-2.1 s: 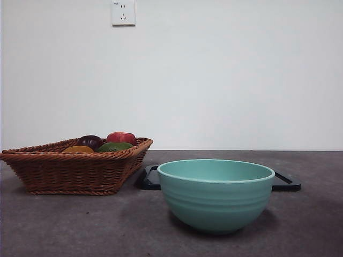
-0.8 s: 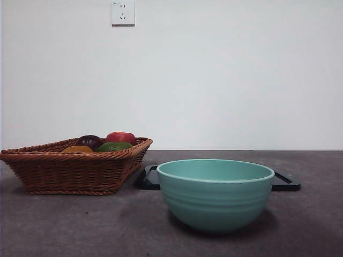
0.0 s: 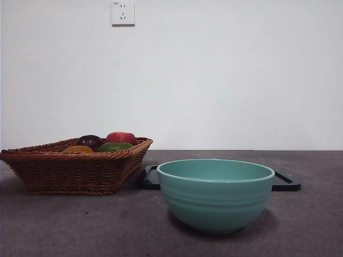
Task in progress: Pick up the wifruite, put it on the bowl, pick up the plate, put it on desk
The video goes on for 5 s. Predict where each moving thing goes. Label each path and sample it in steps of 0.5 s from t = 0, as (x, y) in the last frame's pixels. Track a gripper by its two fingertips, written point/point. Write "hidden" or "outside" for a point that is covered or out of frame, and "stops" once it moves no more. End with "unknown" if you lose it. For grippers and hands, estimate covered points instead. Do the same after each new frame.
brown kiwi fruit: (78, 157) (78, 157) (78, 157) (78, 157) (78, 157) (78, 157) (76, 153) (97, 108) (165, 72) (209, 151) (215, 183)
left gripper: outside outside outside (12, 46)/(56, 17) (47, 94)/(89, 85) (59, 149)/(99, 147) (59, 159)/(95, 159) (82, 110)/(120, 111) (146, 80)/(195, 72) (194, 151)/(243, 157) (201, 177)/(245, 184)

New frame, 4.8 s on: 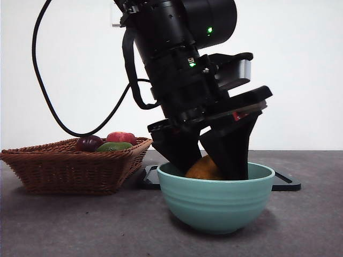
brown kiwi fruit: (210, 179) (223, 189) (226, 191) (226, 192) (226, 192) (226, 192) (226, 192) (228, 191) hidden hidden (219, 161)
teal bowl: (216, 195) (216, 195) (216, 195) (216, 195) (216, 195) (216, 195) (216, 195) (217, 194) (201, 151) (207, 136) (211, 161)
left gripper: (199, 177)/(244, 187) (205, 176)/(248, 179) (138, 80)/(173, 68) (66, 37)/(94, 2) (40, 42)/(65, 0) (39, 40)/(64, 0) stops
right gripper: outside outside outside outside outside (255, 134)/(292, 150) (243, 162)/(269, 169) (243, 176)/(254, 176) (229, 136)/(237, 135) (231, 125)/(237, 125) (234, 151)/(239, 151)

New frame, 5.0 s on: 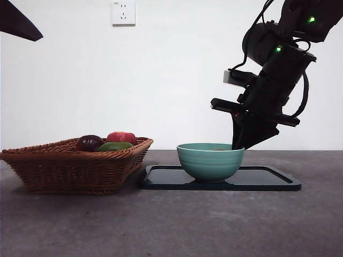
left gripper: (41, 39)/(66, 0) (41, 39)/(66, 0) (41, 39)/(66, 0) (41, 39)/(66, 0) (63, 36)/(88, 0) (118, 30)/(143, 0) (173, 66)/(196, 49) (199, 123)/(220, 120) (207, 151)/(227, 152) (211, 163)/(227, 164) (213, 157)/(225, 158)
right gripper: (234, 152)/(239, 153) (233, 103)/(250, 107) outside outside outside outside outside outside outside outside outside

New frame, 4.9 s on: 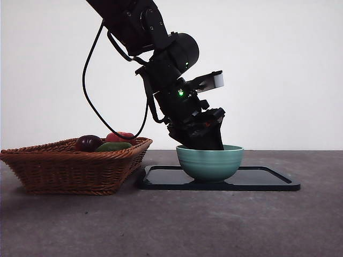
brown kiwi fruit: hidden (217, 142) (196, 67) hidden hidden (74, 107) (80, 155) (86, 157) (89, 158) stops
left gripper: (213, 162)/(225, 163) (213, 138)/(226, 138) (188, 64)/(204, 58) outside outside (59, 100)/(87, 99) (66, 148)/(93, 148) (67, 138)/(97, 136) (64, 96)/(95, 85) outside outside

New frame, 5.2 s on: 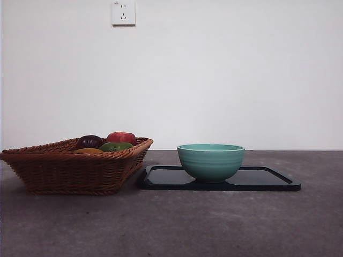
teal bowl: (211, 162) (211, 162) (211, 162) (211, 162) (211, 154) (232, 45) (229, 130) (223, 179) (217, 192) stops
right gripper: outside (264, 4)/(290, 20) (232, 101)/(256, 106) (226, 153)/(249, 158) (234, 143)/(240, 145) (259, 36)/(266, 39) (256, 119)/(263, 120) (251, 166)/(258, 165) (237, 175)/(260, 176) (250, 65)/(273, 72) outside

